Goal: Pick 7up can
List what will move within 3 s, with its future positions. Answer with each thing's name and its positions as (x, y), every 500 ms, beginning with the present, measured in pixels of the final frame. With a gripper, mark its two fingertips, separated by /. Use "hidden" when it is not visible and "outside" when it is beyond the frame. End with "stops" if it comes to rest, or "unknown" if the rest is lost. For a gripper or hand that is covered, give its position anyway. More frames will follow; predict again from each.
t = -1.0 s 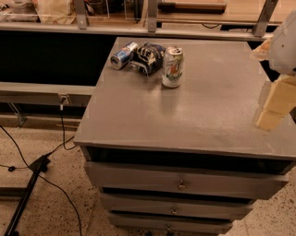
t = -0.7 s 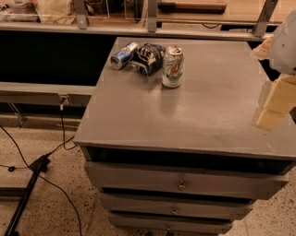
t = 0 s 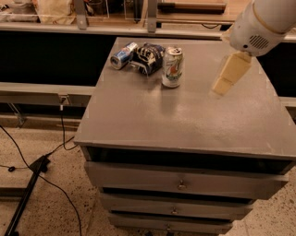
white 7up can: (173, 67) (174, 67) (173, 67) (173, 66) (174, 65) (171, 59) (167, 37)
robot gripper with yellow fingers: (215, 95)/(222, 37) (194, 82)/(206, 35) (164, 71)/(180, 38) (165, 69)/(178, 40) (165, 64)/(173, 49) (162, 56)/(169, 41) (158, 33)/(163, 16)

